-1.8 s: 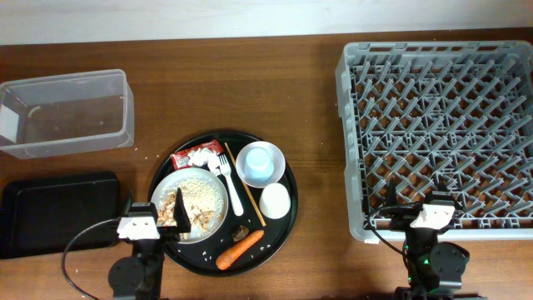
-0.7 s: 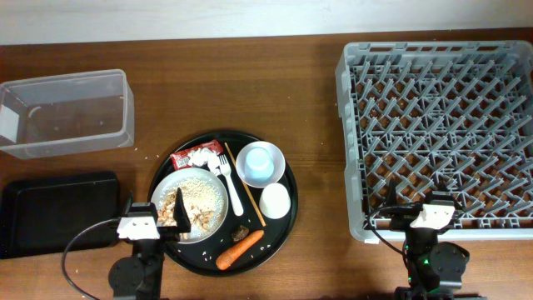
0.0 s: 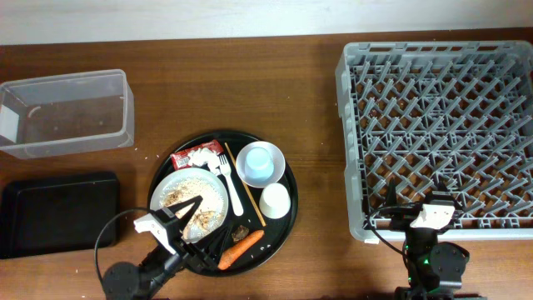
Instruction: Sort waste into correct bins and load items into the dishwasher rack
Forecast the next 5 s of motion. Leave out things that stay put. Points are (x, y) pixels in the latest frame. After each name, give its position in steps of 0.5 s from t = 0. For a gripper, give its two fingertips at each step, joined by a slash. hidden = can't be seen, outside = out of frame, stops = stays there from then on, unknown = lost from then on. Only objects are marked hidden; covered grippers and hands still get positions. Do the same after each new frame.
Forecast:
white plate: (189, 205) (189, 205) (189, 205) (189, 205) (189, 205) (189, 205) (187, 207) (184, 214) (157, 210) (115, 204) (85, 198)
rice and food scraps: (190, 207) (190, 207) (190, 207) (190, 207) (190, 207) (190, 207) (189, 209) (185, 216) (159, 214) (117, 209) (92, 214)
crumpled white tissue: (204, 159) (204, 159) hidden hidden (204, 159) (204, 159) (200, 161) (191, 167) stops
red wrapper: (197, 155) (197, 155) (197, 155) (197, 155) (197, 155) (197, 155) (192, 158) (179, 165) hidden (178, 166) (178, 166)
small white bowl: (261, 164) (261, 164) (261, 164) (261, 164) (261, 164) (261, 164) (256, 162) (246, 158) stops
light blue cup: (259, 163) (259, 163) (259, 163) (259, 163) (259, 163) (259, 163) (254, 161) (243, 156) stops
white cup: (275, 201) (275, 201) (275, 201) (275, 201) (275, 201) (275, 201) (273, 197) (268, 189) stops
wooden chopstick: (245, 184) (245, 184) (245, 184) (245, 184) (245, 184) (245, 184) (242, 183) (235, 181) stops
robot's left gripper: (201, 197)/(230, 221) (187, 190)/(221, 195) (200, 202)/(233, 197) (207, 205)/(231, 204) (211, 210)/(233, 210) (212, 211)/(230, 212) (219, 216)/(227, 216) (222, 216)/(222, 216) (218, 207)/(218, 207) (153, 181)/(153, 181) (96, 153)/(96, 153)

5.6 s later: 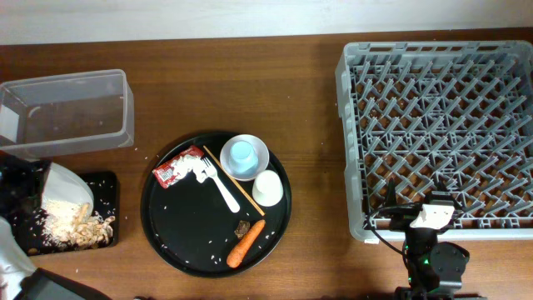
white plate: (60, 193) (65, 182) (66, 177) (64, 178) (90, 184) (134, 192) (170, 215) (184, 216) (187, 221) stops
robot's left gripper: (50, 163)/(50, 163) (45, 156)/(45, 156) (35, 158)/(35, 158) (34, 160)/(34, 160) (41, 155)/(41, 155) (112, 147)/(112, 147) (210, 205)/(210, 205) (226, 205)/(226, 205) (217, 219)/(222, 219) (214, 223)/(251, 224) (179, 180)/(214, 170)

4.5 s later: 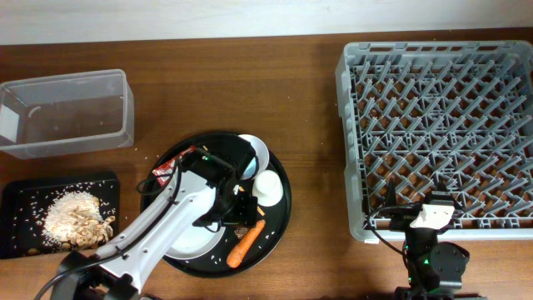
orange carrot: (246, 244) (246, 244) (246, 244) (246, 244) (246, 244) (246, 244) (227, 228) (196, 201) (157, 184) (89, 202) (76, 206)
robot's left gripper: (214, 223)/(251, 224) (179, 180)/(214, 170) (171, 169)/(204, 157) (210, 218)/(247, 217) (233, 244)/(265, 256) (234, 243)/(256, 252) (236, 243)/(251, 249) (242, 236)/(250, 239) (144, 173)/(152, 168) (72, 205)/(76, 197) (77, 223)/(86, 200)

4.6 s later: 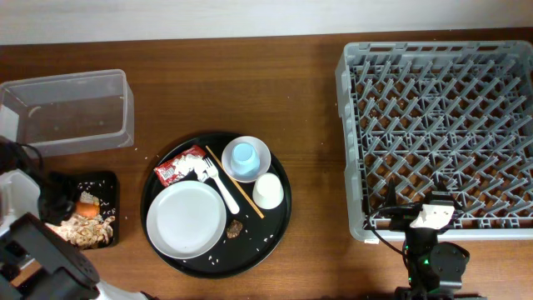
crumpled white tissue: (192, 167) (192, 167) (192, 167) (192, 166) (192, 166) (192, 165) (198, 164) (204, 162) stops
red wrapper: (180, 165) (180, 165) (180, 165) (180, 165) (180, 165) (180, 164) (188, 161) (196, 158) stops
small white bowl: (247, 159) (247, 159) (247, 159) (247, 159) (247, 159) (247, 159) (253, 162) (260, 164) stops
light blue cup: (245, 157) (245, 157) (245, 157) (245, 157) (245, 157) (245, 157) (252, 160) (259, 163) stops
white cup: (268, 191) (268, 191) (268, 191) (268, 191) (268, 191) (268, 191) (273, 196) (277, 201) stops
wooden chopstick: (235, 182) (235, 182) (235, 182) (235, 182) (235, 182) (235, 182) (241, 183) stops
robot's left gripper: (75, 210)/(78, 203) (75, 222)/(87, 193) (116, 176)/(132, 152) (231, 231)/(254, 230) (233, 226)/(254, 231) (226, 220)/(245, 225) (235, 227)/(250, 232) (237, 238)/(251, 241) (233, 245)/(249, 246) (229, 240)/(245, 239) (235, 239)/(241, 238)

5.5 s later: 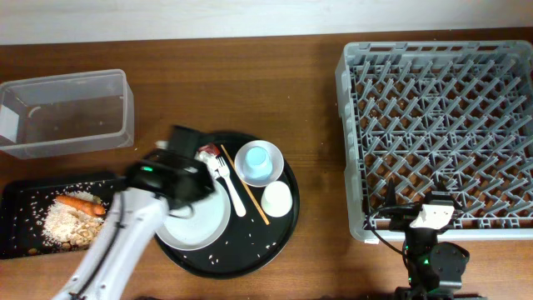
robot's left gripper: (199, 192)/(205, 190) (70, 212)/(77, 200) (123, 162)/(132, 149) (227, 173)/(267, 182) (228, 174)/(262, 180) (103, 187)/(147, 164) (165, 160)/(200, 149) (186, 157)/(216, 152) (185, 162)/(215, 157) (198, 164)/(201, 163) (140, 103)/(140, 103)

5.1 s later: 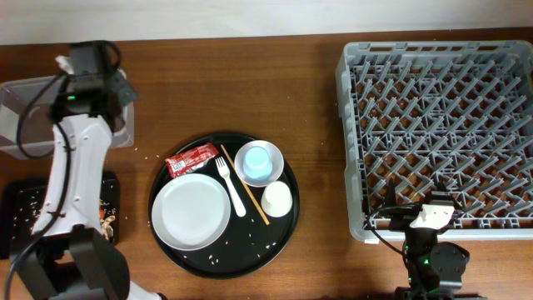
red wrapper: (192, 160) (192, 160) (192, 160) (192, 160) (192, 160) (192, 162) (192, 163) hidden hidden hidden (188, 145)
robot's left gripper: (109, 94)/(111, 94) (103, 114)/(134, 87) (180, 148)/(210, 141) (175, 157)/(203, 160) (179, 153)/(205, 160) (185, 156)/(209, 164) (187, 157)/(208, 165) (199, 159)/(199, 159) (190, 143)/(222, 148) (197, 155)/(212, 128) (196, 152)/(207, 126)

